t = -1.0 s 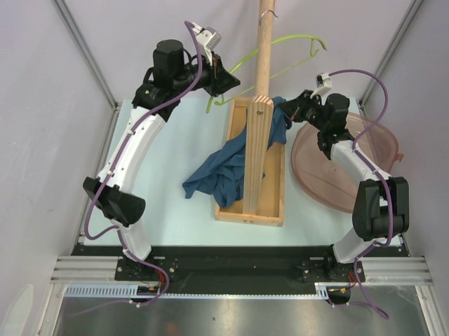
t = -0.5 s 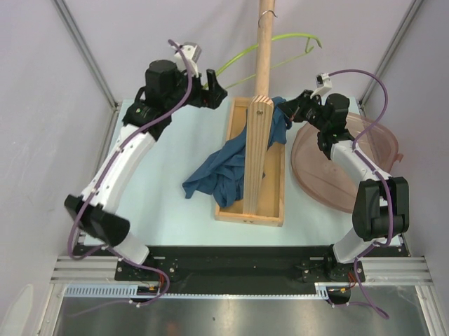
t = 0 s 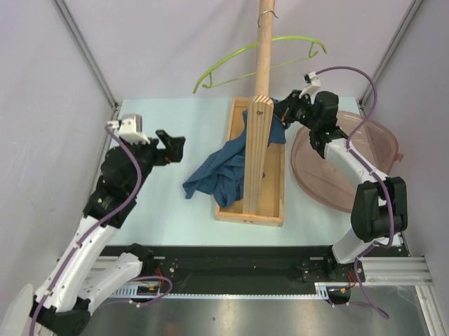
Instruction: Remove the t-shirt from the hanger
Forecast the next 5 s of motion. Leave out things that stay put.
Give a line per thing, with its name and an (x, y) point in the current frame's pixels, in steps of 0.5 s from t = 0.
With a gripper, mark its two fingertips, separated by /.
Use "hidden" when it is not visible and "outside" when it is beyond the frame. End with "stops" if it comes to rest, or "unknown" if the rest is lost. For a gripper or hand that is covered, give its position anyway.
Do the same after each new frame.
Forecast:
blue t-shirt: (236, 160) (232, 162) (230, 168) (231, 168) (229, 169) (231, 165) (257, 151) (305, 143) (338, 151) (359, 149) (332, 169)
green hanger: (260, 60) (264, 61) (263, 58) (267, 59) (265, 61) (269, 59) (268, 62) (269, 63) (270, 61) (268, 62) (267, 62)
robot's left gripper: (160, 139)/(183, 137) (179, 171)/(196, 168) (193, 181)/(208, 180) (212, 178)/(217, 178) (208, 177)/(213, 177) (204, 178)/(209, 177) stops
robot's right gripper: (269, 107)/(269, 107) (247, 124)/(247, 124) (238, 162)/(255, 157) (232, 174)/(249, 168) (230, 177)/(244, 170) (240, 168)/(240, 168) (268, 143)/(268, 143) (321, 134)/(321, 134) (366, 132)/(366, 132) (382, 108)/(382, 108) (346, 150)/(358, 161)

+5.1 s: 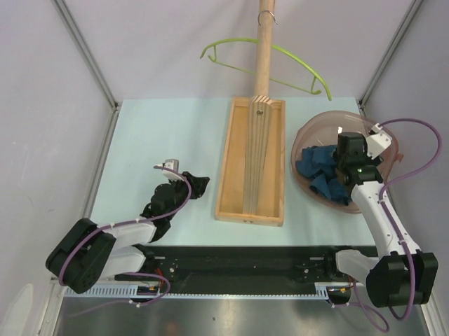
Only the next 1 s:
blue t-shirt: (328, 171) (339, 170) (339, 171)
robot's left gripper: (202, 178)/(208, 177) (199, 179)/(211, 179) (199, 189)/(213, 192)
robot's right gripper: (343, 153)/(359, 167) (289, 158)/(313, 166) (266, 203)/(289, 206)

